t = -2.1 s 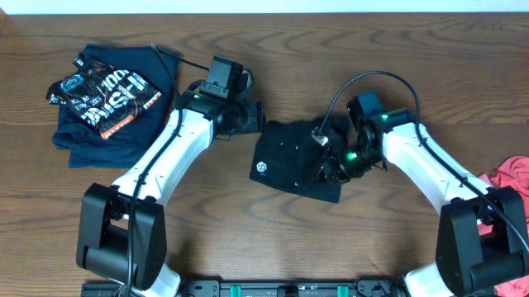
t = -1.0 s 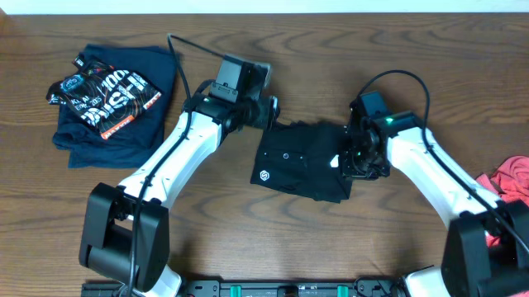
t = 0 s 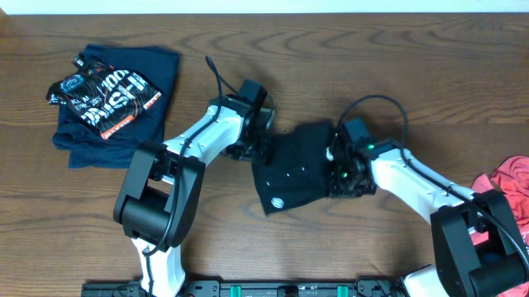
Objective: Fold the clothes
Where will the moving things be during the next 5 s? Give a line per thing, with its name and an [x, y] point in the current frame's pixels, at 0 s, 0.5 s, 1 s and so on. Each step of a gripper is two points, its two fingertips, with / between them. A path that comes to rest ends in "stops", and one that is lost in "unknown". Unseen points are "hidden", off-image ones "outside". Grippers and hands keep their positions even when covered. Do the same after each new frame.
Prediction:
robot's left gripper: [252, 159]/[268, 163] [239, 177]/[256, 178] [254, 139]/[272, 141] [258, 154]/[276, 156] [262, 158]/[281, 160] [267, 162]/[278, 163] [268, 161]/[269, 161] [257, 168]/[258, 168] [225, 125]/[263, 130] [237, 125]/[267, 129] [279, 136]/[295, 141]
robot's right gripper: [328, 191]/[336, 191] [341, 145]/[352, 146] [318, 166]/[328, 166] [323, 180]/[333, 180] [316, 174]/[324, 174] [319, 174]/[321, 174] [330, 176]/[330, 176] [340, 173]/[345, 173] [346, 170]/[355, 171] [346, 173]/[357, 174] [347, 174]/[357, 175]

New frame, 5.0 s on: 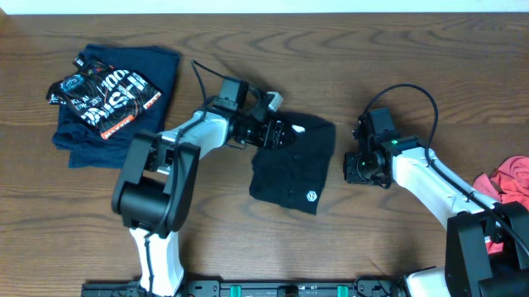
black polo shirt with white logo: [292, 163] [279, 139] [168, 74] [140, 80] [112, 85] [109, 84] stops
robot's left gripper: [279, 136]/[295, 141] [267, 112]/[268, 113] [154, 60]/[157, 60] [87, 58]/[90, 57] [32, 73]/[69, 53] [46, 63]/[81, 42] [191, 102]/[227, 103] [159, 132]/[204, 137] [128, 158]/[183, 164] [130, 165]/[184, 171] [134, 178]/[186, 184]
robot's right gripper: [347, 174]/[357, 175] [348, 175]/[358, 177] [352, 176]/[362, 177] [351, 176]/[362, 177] [352, 178]/[363, 180] [345, 174]/[367, 177] [329, 132]/[359, 134] [370, 120]/[410, 125] [416, 141]/[470, 148] [412, 160]/[466, 167] [419, 185]/[472, 194]

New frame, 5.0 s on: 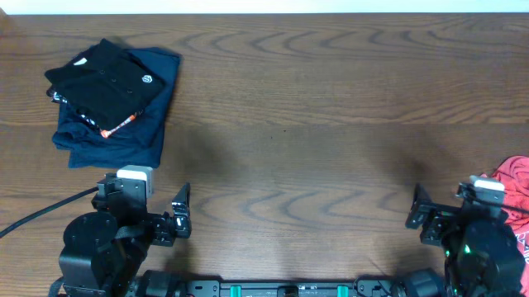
robot's left gripper: [134, 178]/[186, 184] [134, 178]/[186, 185] [134, 178]/[186, 185] [134, 178]/[186, 185] [134, 178]/[186, 185] [131, 189]/[181, 192] [144, 183]/[189, 183] [141, 168]/[186, 167] stops
robot's right gripper: [419, 185]/[472, 194] [404, 168]/[455, 171] [383, 166]/[428, 164] stops

